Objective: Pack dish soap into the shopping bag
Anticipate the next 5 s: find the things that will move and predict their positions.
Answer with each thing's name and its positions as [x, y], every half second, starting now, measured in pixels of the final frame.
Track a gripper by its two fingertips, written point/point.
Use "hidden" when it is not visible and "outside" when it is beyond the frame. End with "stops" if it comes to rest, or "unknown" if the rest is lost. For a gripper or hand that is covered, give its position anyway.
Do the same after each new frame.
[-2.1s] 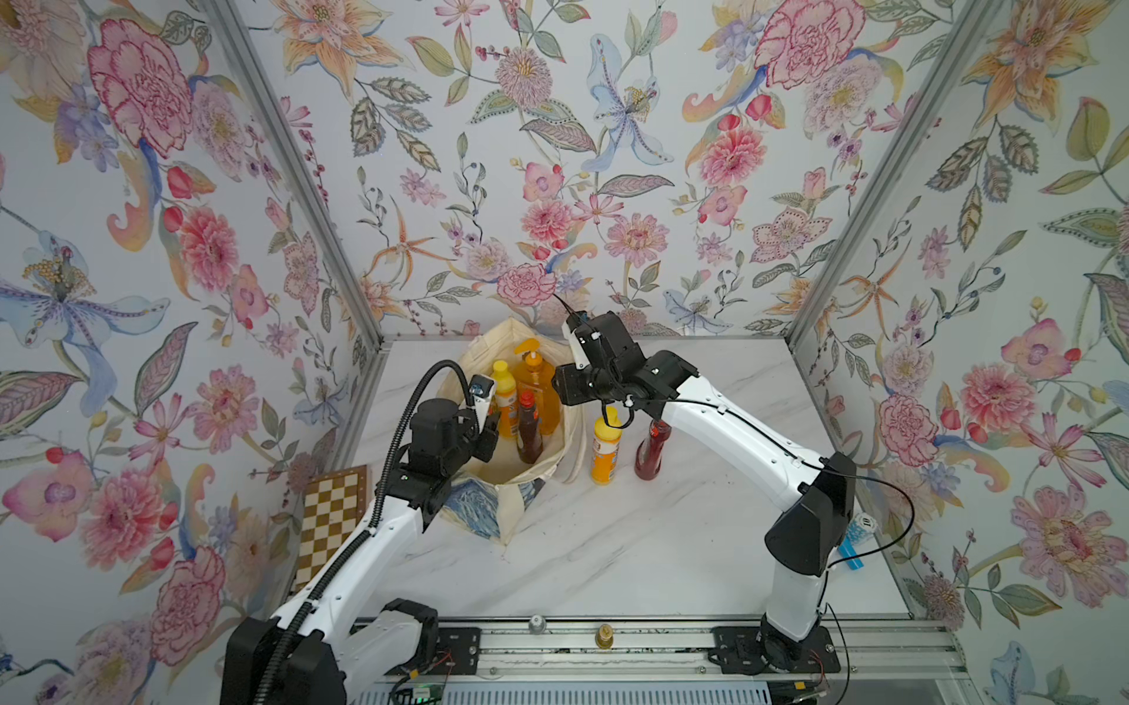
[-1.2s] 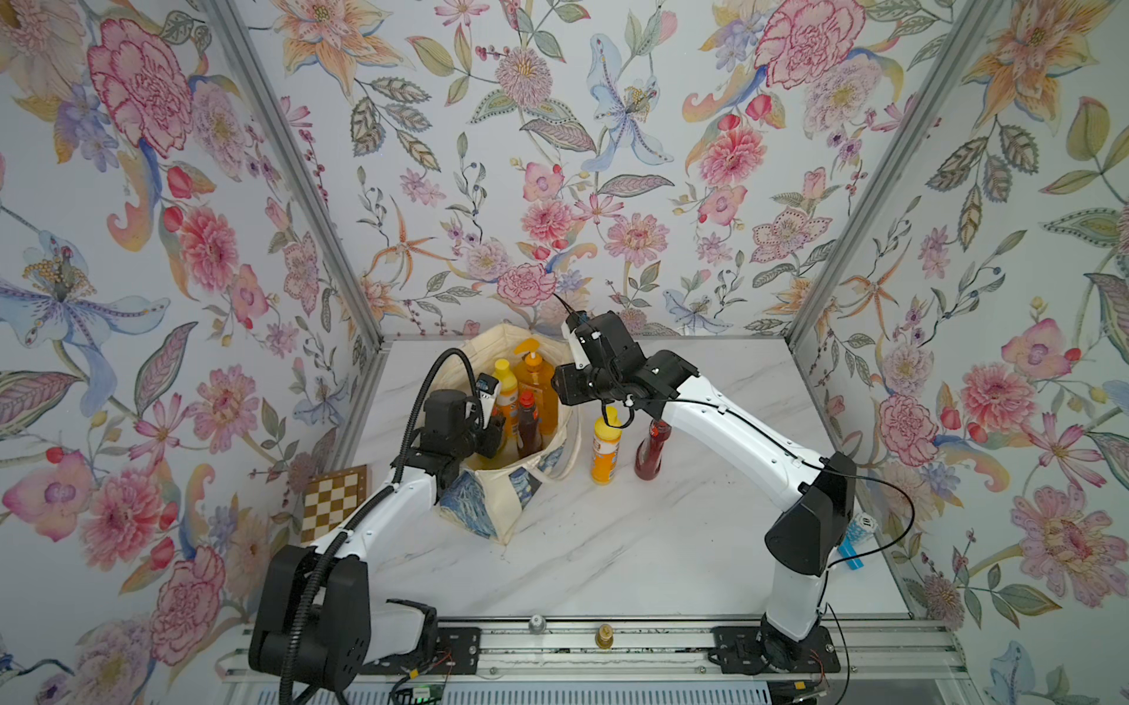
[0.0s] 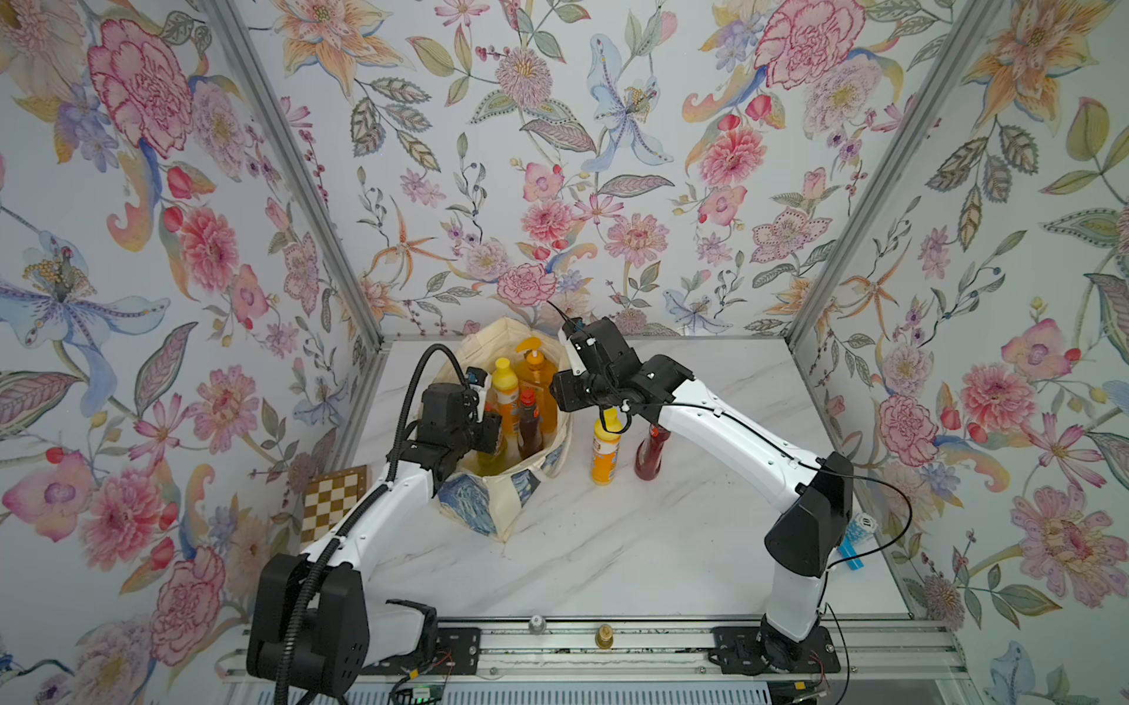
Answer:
robot's left gripper: [484, 414]/[499, 417] [488, 414]/[502, 418] [486, 414]/[503, 418] [475, 397]/[496, 402] [470, 389]/[494, 394] [454, 373]/[494, 381] [411, 372]/[469, 377] [384, 419]/[441, 414] [411, 455]/[458, 443] [419, 455]/[463, 440] [431, 452]/[468, 440]
robot's right gripper: [550, 390]/[571, 384] [548, 393]/[570, 387] [548, 394]/[570, 388] [547, 397]/[574, 389] [546, 395]/[577, 387] [548, 391]/[583, 379] [548, 398]/[583, 381] [516, 434]/[536, 417] [500, 469]/[513, 455] [501, 481]/[514, 466] [498, 487]/[511, 471]

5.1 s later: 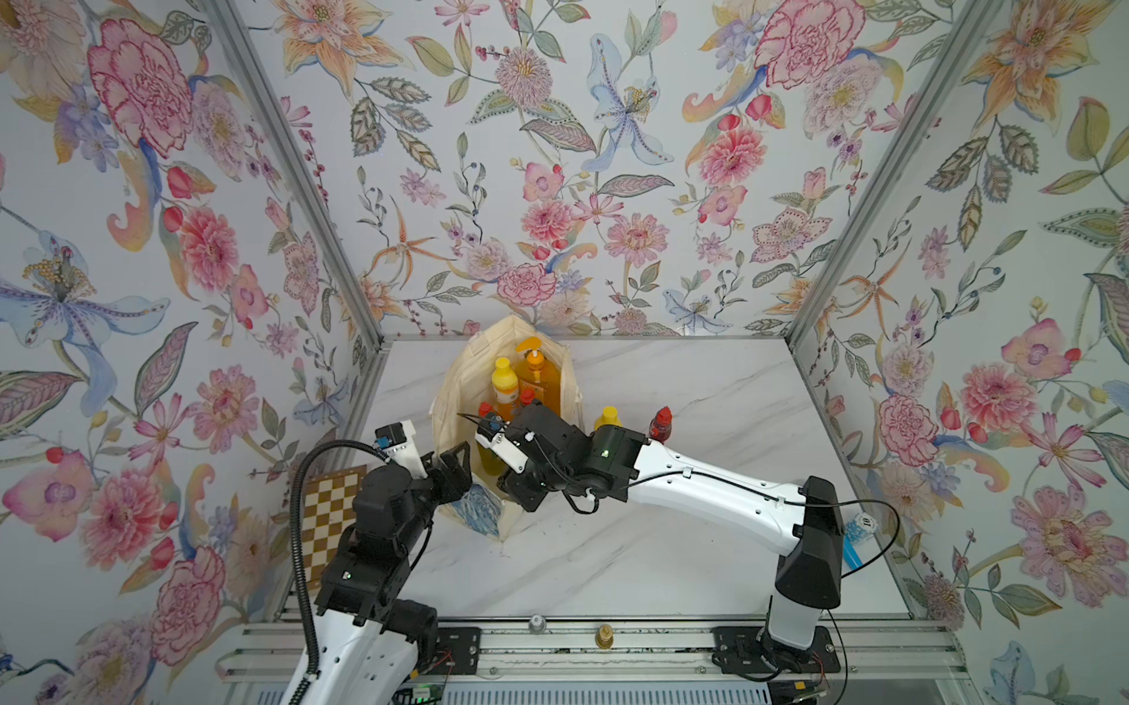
red dish soap bottle: [651, 448] [651, 448] [651, 448] [651, 448] [651, 448] [651, 448] [652, 449] [657, 454] [659, 443] [632, 420] [598, 394]
robot's left gripper: [437, 455]/[468, 445] [452, 464]/[465, 461] [453, 467]/[465, 465] [458, 466]/[468, 464] stops
robot's right gripper: [498, 487]/[511, 471] [503, 467]/[519, 450] [632, 387]/[662, 386] [648, 400]/[687, 408] [641, 417]/[678, 424] [644, 422]/[675, 428] [649, 426]/[672, 430] [654, 432]/[671, 434] [659, 425]/[677, 428] [661, 386]/[682, 387] [616, 363]/[637, 363]

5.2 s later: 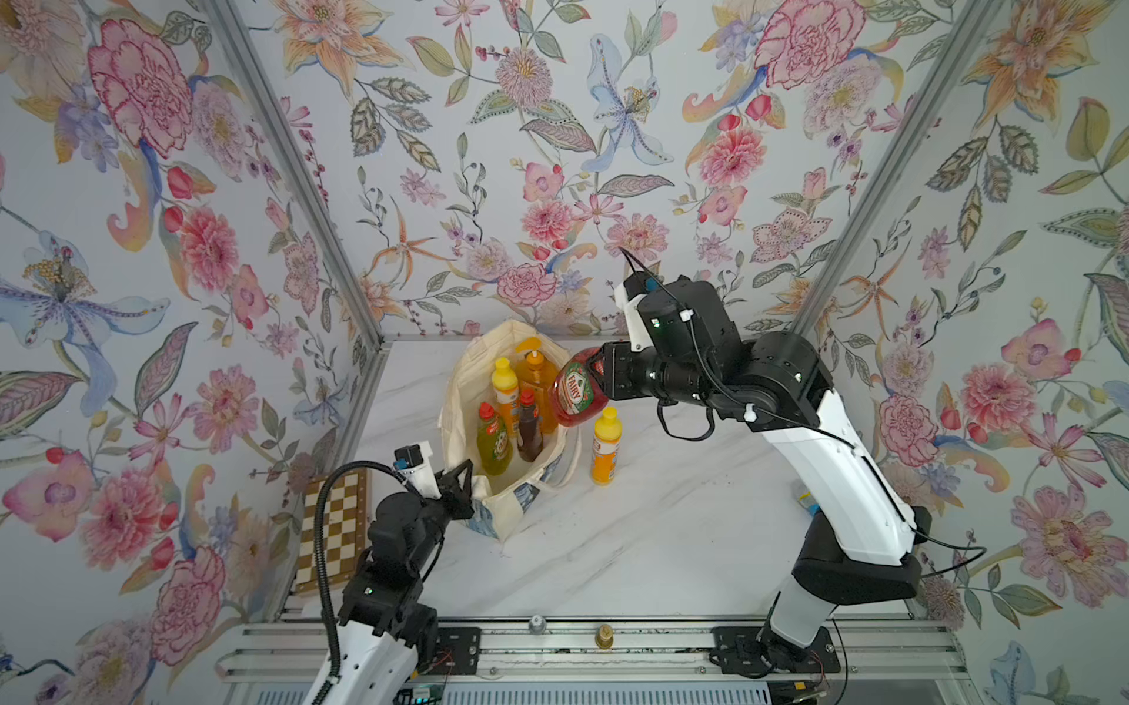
red dish soap bottle: [584, 384] [559, 393] [534, 402] [517, 415] [510, 427] [510, 434] [512, 444] stops
robot's right gripper: [587, 364]/[608, 363] [542, 377]/[562, 375] [522, 382]/[542, 379] [508, 400]/[528, 398] [504, 405]/[524, 404] [505, 412]/[524, 412] [508, 423]/[526, 423] [508, 430]/[526, 430] [509, 425]/[526, 425] [503, 424]/[526, 424] [497, 423]/[525, 423]

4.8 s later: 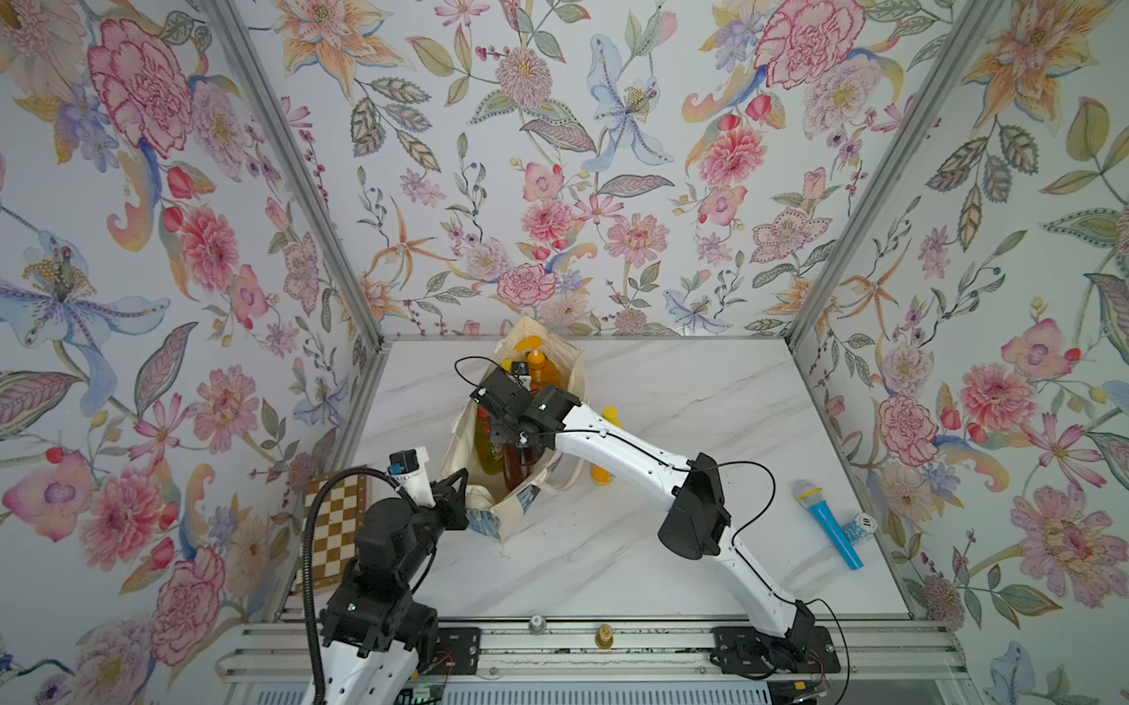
robot's left gripper: [463, 472]/[467, 472] [463, 472]/[466, 472] [461, 472]/[465, 472] [455, 470]/[459, 469] [448, 467]/[457, 466] [434, 461]/[463, 460] [415, 456]/[465, 453] stops
robot's right gripper: [498, 424]/[524, 424] [499, 407]/[528, 408] [493, 403]/[522, 401] [518, 387]/[556, 379] [581, 400]/[622, 393] [605, 423]/[644, 420] [593, 430]/[630, 421] [584, 433]/[619, 420] [588, 438]/[616, 427] stops

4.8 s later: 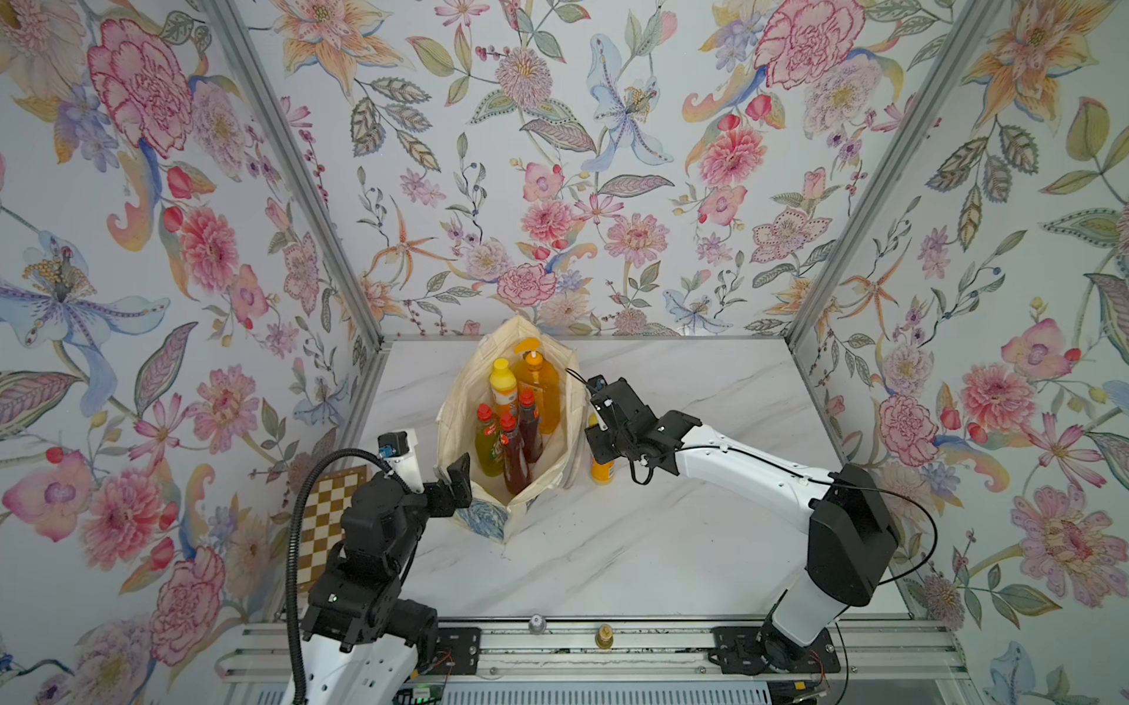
orange soap bottle with yellow cap: [602, 444] [605, 446] [609, 448] [609, 448] [610, 447] [615, 446] [622, 446] [628, 441] [621, 409] [606, 385] [564, 380]
robot's right gripper: [589, 439]/[609, 430] [594, 440]/[615, 431] [598, 441]/[620, 434] [593, 437]/[624, 426] [596, 431]/[625, 421] [598, 432]/[620, 424] [604, 435]/[626, 427] [618, 426]/[640, 417] [610, 398]/[635, 385] [595, 373]/[621, 356] [550, 368]/[574, 348]

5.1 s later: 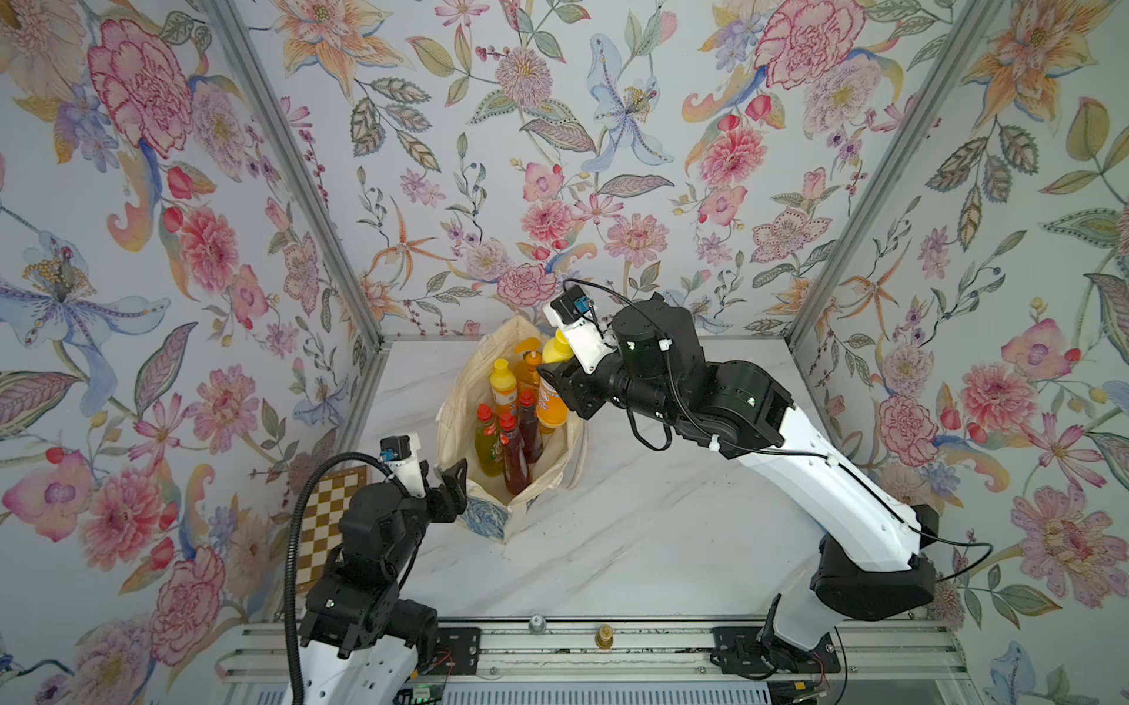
orange soap bottle with yellow cap: [556, 379] [511, 397] [478, 423] [471, 442] [476, 448] [481, 452] [479, 454] [474, 460] stops
robot's left gripper: [429, 463]/[466, 462] [439, 463]/[461, 463] [449, 463]/[453, 463] [448, 463]/[451, 463] [447, 463]/[450, 463] [445, 463]/[448, 462] stops
robot's right gripper: [539, 368]/[563, 347] [487, 388]/[508, 364] [457, 414]/[476, 391] [450, 435]/[467, 415] [456, 445]/[472, 426] [466, 459]/[480, 442] [465, 464]/[477, 445] [461, 474]/[472, 454] [458, 475]/[468, 454] stops

